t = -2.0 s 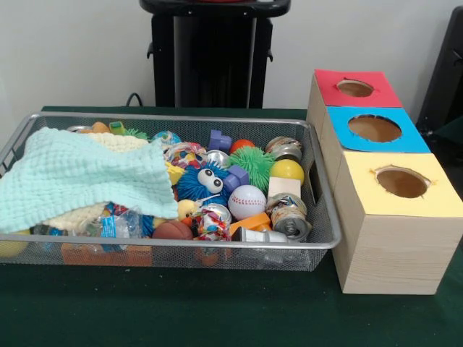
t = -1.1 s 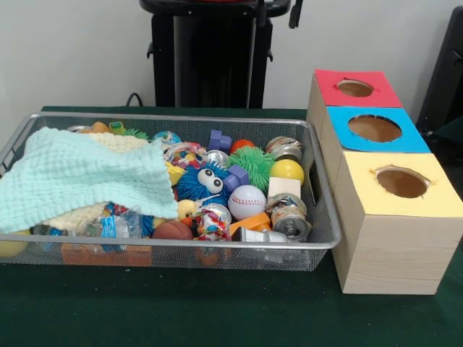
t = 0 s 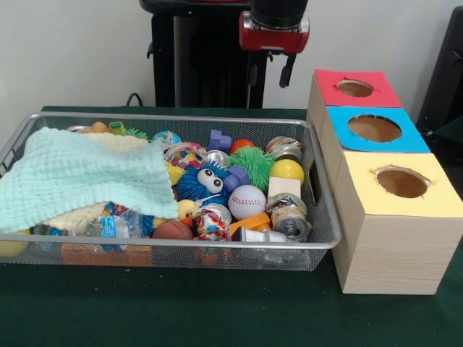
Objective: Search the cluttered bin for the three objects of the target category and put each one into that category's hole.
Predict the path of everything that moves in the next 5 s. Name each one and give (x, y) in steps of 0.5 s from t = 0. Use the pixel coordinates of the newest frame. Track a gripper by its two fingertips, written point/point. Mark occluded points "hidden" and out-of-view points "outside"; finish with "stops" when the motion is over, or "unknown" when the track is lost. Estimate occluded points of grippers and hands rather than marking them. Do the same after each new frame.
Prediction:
gripper: (276, 85)/(252, 84) (284, 115)/(260, 115) (284, 142)/(259, 141) (274, 157)/(249, 156) (267, 167)/(241, 166) (265, 178)/(238, 177) (260, 174)/(233, 173) (243, 187)/(215, 185) (238, 197)/(210, 195) (229, 204)/(201, 202) (209, 216)/(180, 213)

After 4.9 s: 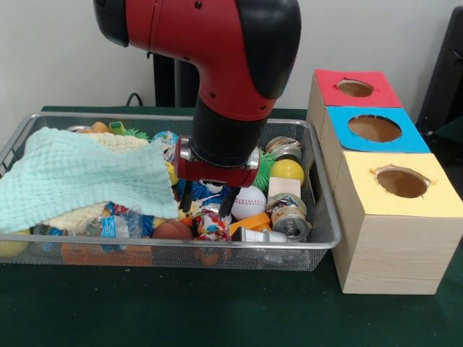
multicolored knotted rope toy: (212, 227) (211, 228) (209, 230) (208, 231) (226, 219) (228, 218) (229, 218) (228, 222) stops
gripper: (213, 215)/(184, 212) (208, 216)/(179, 213) (202, 219)/(173, 216) (208, 221)/(180, 218) (246, 212)/(219, 211) (253, 210)/(226, 210) (254, 212)/(227, 211) (244, 229)/(216, 228) (241, 237)/(213, 236) (240, 237)/(214, 236) (230, 237)/(224, 237)

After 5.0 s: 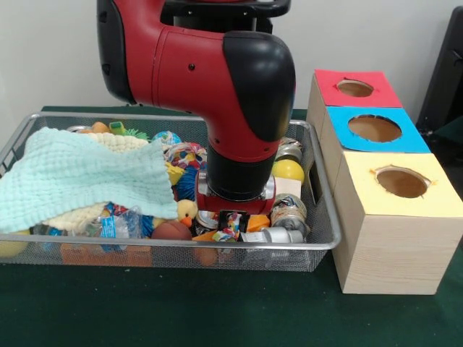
multicolored knotted rope toy: (229, 225) (232, 208) (237, 185) (254, 135) (304, 110) (361, 102) (386, 106) (386, 133) (387, 152) (395, 156) (409, 154)
gripper: (230, 237)/(224, 237) (231, 232)/(226, 231) (242, 186)/(236, 185) (260, 141)/(254, 141) (310, 120)/(303, 120) (364, 112)/(357, 112) (392, 115)/(385, 115) (392, 141)/(385, 142) (389, 163)/(382, 163) (387, 175)/(380, 175) (415, 162)/(408, 162)

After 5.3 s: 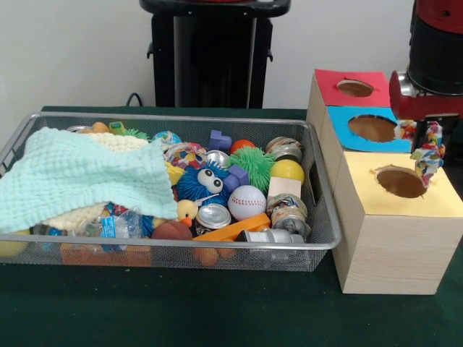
multicolored knotted rope toy: (423, 147) (415, 152) (402, 156) (395, 161) (398, 163) (404, 162) (401, 164) (395, 164) (394, 163) hidden hidden
gripper: (427, 155)/(420, 156) (419, 160)/(412, 160) (405, 163)/(399, 163) (398, 169)/(392, 169) (399, 170)/(393, 170) (407, 167)/(401, 167) (402, 171)/(396, 171) (396, 173)/(390, 173) (398, 174)/(389, 173) (411, 175)/(381, 175) (414, 170)/(384, 170)

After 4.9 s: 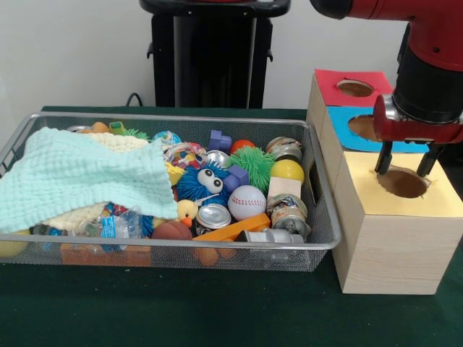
gripper: (412, 173)/(383, 173) (415, 148)/(384, 146) (381, 125)/(348, 121) (327, 124)/(294, 117) (282, 125)/(250, 118) (246, 124)/(214, 115) (210, 124)/(179, 114) (186, 129)/(155, 119) (177, 145)/(146, 135) (169, 177)/(138, 167) (166, 175)/(136, 165)

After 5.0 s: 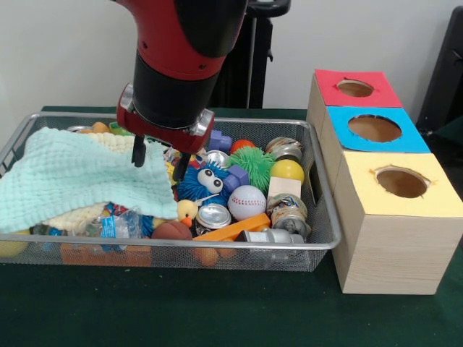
gripper: (167, 176)/(137, 167) (155, 161)/(125, 150) (145, 153)/(114, 141) (145, 163)/(115, 152) (125, 183)/(96, 173) (133, 172)/(107, 164) (147, 170)/(122, 164) (147, 176)/(122, 170) (151, 179)/(126, 172) (152, 183)/(130, 178) (142, 183)/(142, 183)

